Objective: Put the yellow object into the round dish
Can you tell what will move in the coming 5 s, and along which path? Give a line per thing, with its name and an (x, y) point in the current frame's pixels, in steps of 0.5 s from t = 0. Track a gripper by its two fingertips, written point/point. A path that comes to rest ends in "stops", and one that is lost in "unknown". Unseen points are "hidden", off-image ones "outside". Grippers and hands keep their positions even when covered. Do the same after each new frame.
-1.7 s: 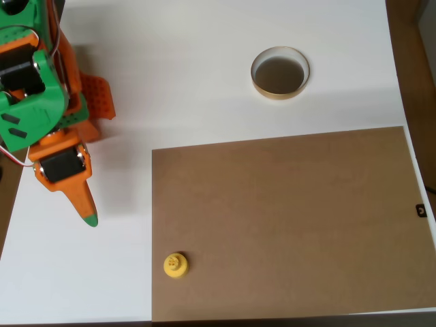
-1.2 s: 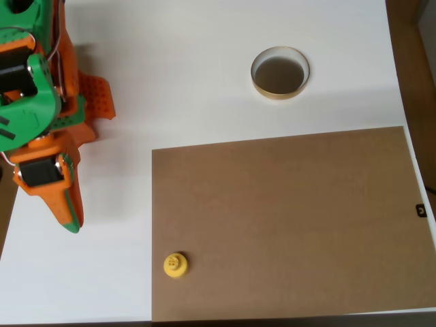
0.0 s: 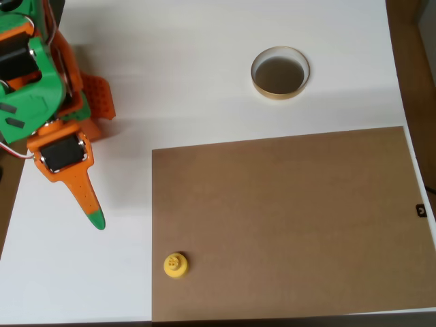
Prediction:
gripper: (99, 222)/(102, 229) (109, 221)/(116, 233) (130, 227)/(145, 249) (157, 232)/(181, 256) (163, 245)/(190, 272) (166, 253)/(193, 281) (162, 258)/(184, 284) (166, 262)/(183, 282) (169, 261)/(181, 274) (172, 258)/(182, 268) (175, 231)/(186, 240)

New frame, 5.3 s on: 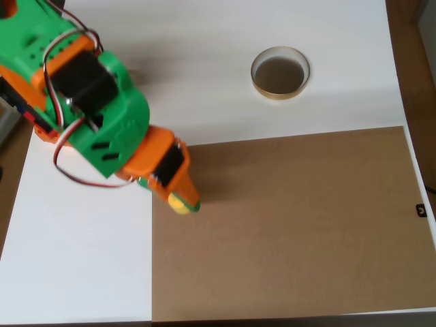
small yellow cylinder with knob: (179, 202) (192, 144) (203, 91) (206, 74) (219, 76) (247, 72) (258, 62) (273, 59) (278, 63) stops
gripper: (177, 204)/(189, 208) (189, 149)/(203, 149) (199, 101)/(213, 96) (201, 85)/(214, 79) (214, 86)/(226, 81) (240, 81)/(252, 76) (251, 73)/(262, 68) (268, 68)/(279, 63) (271, 72)/(282, 66) (270, 68)/(283, 62) (269, 70)/(295, 59)

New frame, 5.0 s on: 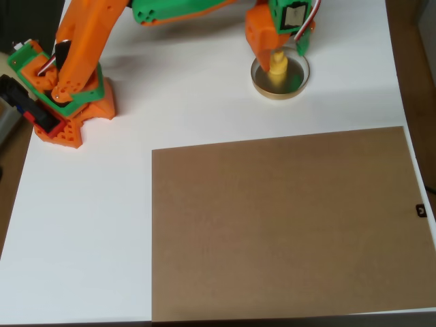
gripper: (269, 70)/(295, 59) (254, 55)/(281, 42) (220, 69)/(250, 55) (195, 103)/(228, 94) (164, 152)/(193, 155) (130, 197)/(151, 211) (113, 210)/(124, 222) (115, 223)/(122, 237) (113, 217)/(119, 229) (111, 218)/(116, 232) (114, 217)/(117, 223)

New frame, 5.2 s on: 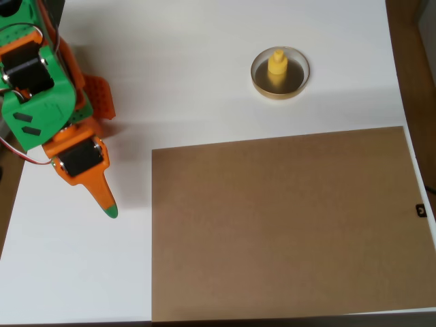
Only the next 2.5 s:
gripper: (114, 217)/(114, 217) (107, 222)/(108, 228) (107, 221)/(107, 226) stops

